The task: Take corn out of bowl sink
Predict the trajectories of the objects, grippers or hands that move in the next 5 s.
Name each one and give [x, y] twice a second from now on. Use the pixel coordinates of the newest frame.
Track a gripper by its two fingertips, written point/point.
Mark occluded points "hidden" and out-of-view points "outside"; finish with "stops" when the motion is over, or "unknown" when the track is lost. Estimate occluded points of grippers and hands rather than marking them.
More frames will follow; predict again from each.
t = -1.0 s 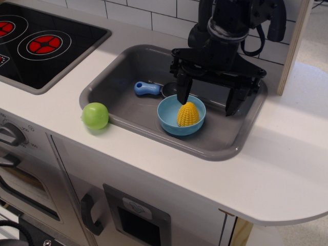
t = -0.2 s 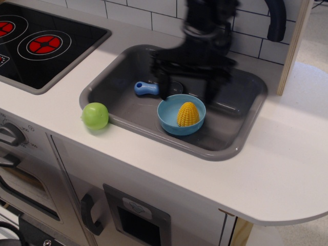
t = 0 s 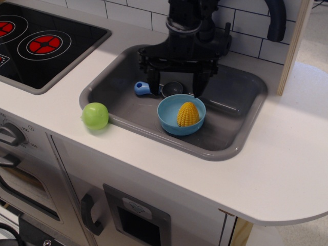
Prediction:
yellow toy corn: [188, 115] [188, 115] [188, 115] [186, 115] [184, 116] [180, 113] [171, 90] [149, 88] [130, 85] [135, 92] [140, 101]
black robot gripper: [155, 94]/[197, 97] [158, 105]/[198, 106] [163, 113]/[200, 111] [167, 118]/[199, 117] [171, 124]/[197, 123] [167, 121]/[193, 120] [157, 98]/[185, 95] [135, 96]/[163, 93] [116, 92]/[144, 89] [122, 99]/[148, 96] [122, 105]/[153, 101]

